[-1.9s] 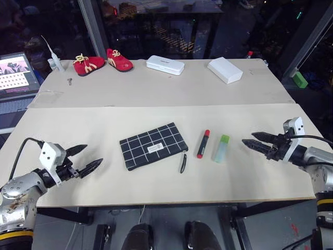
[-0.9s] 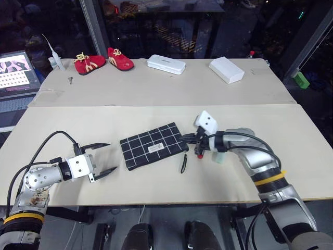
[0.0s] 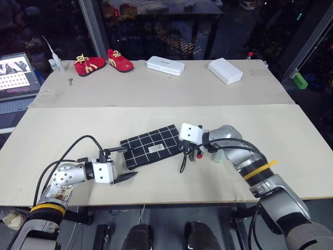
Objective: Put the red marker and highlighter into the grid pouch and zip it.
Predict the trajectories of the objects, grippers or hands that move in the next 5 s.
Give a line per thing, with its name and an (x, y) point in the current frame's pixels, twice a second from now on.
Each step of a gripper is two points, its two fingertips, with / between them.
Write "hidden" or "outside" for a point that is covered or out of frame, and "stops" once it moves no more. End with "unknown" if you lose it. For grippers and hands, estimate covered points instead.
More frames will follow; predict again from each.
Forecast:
black grid pouch: (154, 147) (155, 146) (155, 144) (153, 139) (152, 133) (151, 129) (152, 130) (154, 132) (156, 132) (157, 131) (159, 131)
left gripper: (131, 148)/(138, 172) (139, 141)/(144, 165) (145, 150)/(146, 157) (146, 149)/(147, 151) (146, 142)/(147, 145) (146, 138)/(147, 141) (147, 139)/(148, 142) (148, 140)/(149, 142) (150, 139)/(151, 141) stops
right gripper: (178, 143)/(177, 145) (178, 143)/(177, 145) (178, 143)/(177, 145) (190, 120)/(183, 127) (199, 108)/(187, 118) (191, 123)/(179, 131) (181, 128)/(175, 132) (174, 131)/(172, 133) (164, 139)/(162, 141) (156, 140)/(151, 148) (190, 133)/(179, 146)

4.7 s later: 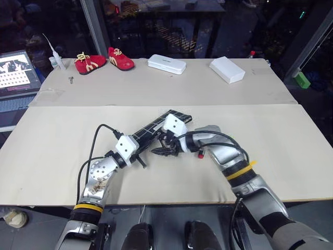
black grid pouch: (158, 130) (159, 131) (161, 132) (161, 132) (160, 131) (159, 131) (161, 132) (163, 132) stops
green highlighter: hidden (222, 149) (224, 149) (228, 148) (232, 146) (223, 137) (202, 134) (199, 132) (194, 133) (185, 134) (170, 137)
left gripper: (152, 136)/(153, 139) (152, 139)/(153, 142) (155, 140)/(156, 143) (154, 140)/(155, 142) (153, 139)/(154, 141) (153, 138)/(154, 141) (154, 139)/(155, 142) (156, 140)/(157, 143) stops
right gripper: (158, 136)/(150, 151) (211, 131)/(199, 143) (229, 139)/(219, 145) (231, 141)/(223, 145) (234, 144)/(228, 146) (222, 135)/(219, 139) (200, 128)/(198, 137) (196, 127)/(194, 136) (192, 128)/(190, 137) (183, 129)/(182, 138) (169, 133)/(168, 143)

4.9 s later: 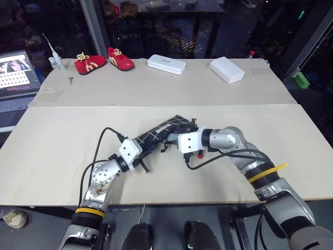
black grid pouch: (164, 134) (165, 136) (166, 135) (165, 134) (163, 135) (164, 135) (164, 134) (167, 135) (169, 138) (170, 138) (172, 139)
red and black marker: (206, 145) (206, 145) (206, 145) (206, 145) (208, 144) (212, 143) (209, 133) (199, 132) (188, 135) hidden hidden
right gripper: (170, 133)/(168, 142) (169, 130)/(167, 146) (181, 123)/(177, 144) (207, 135)/(194, 146) (214, 141)/(202, 147) (213, 141)/(208, 144) (209, 131)/(206, 134) (199, 128)/(198, 133) (189, 130)/(187, 136) (201, 130)/(198, 139) (213, 129)/(209, 142)

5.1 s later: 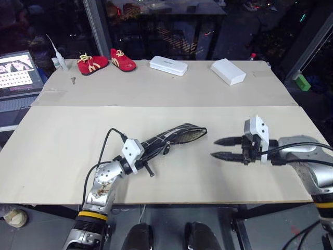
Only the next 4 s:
black grid pouch: (172, 139) (172, 138) (171, 138) (172, 137) (172, 137) (173, 136) (177, 140) (182, 144) (184, 146)
left gripper: (163, 144)/(164, 147) (163, 144)/(164, 146) (162, 143)/(163, 146) (162, 142)/(163, 145) (162, 142)/(163, 144) (163, 142)/(164, 144) (164, 138)/(168, 148) (165, 134)/(172, 151) (157, 128)/(169, 146)
right gripper: (213, 143)/(210, 154) (195, 144)/(192, 151) (177, 144)/(175, 149) (173, 144)/(170, 146) (195, 143)/(191, 146) (209, 144)/(203, 151) (221, 146)/(214, 154) (233, 147)/(226, 158) (240, 146)/(232, 157)

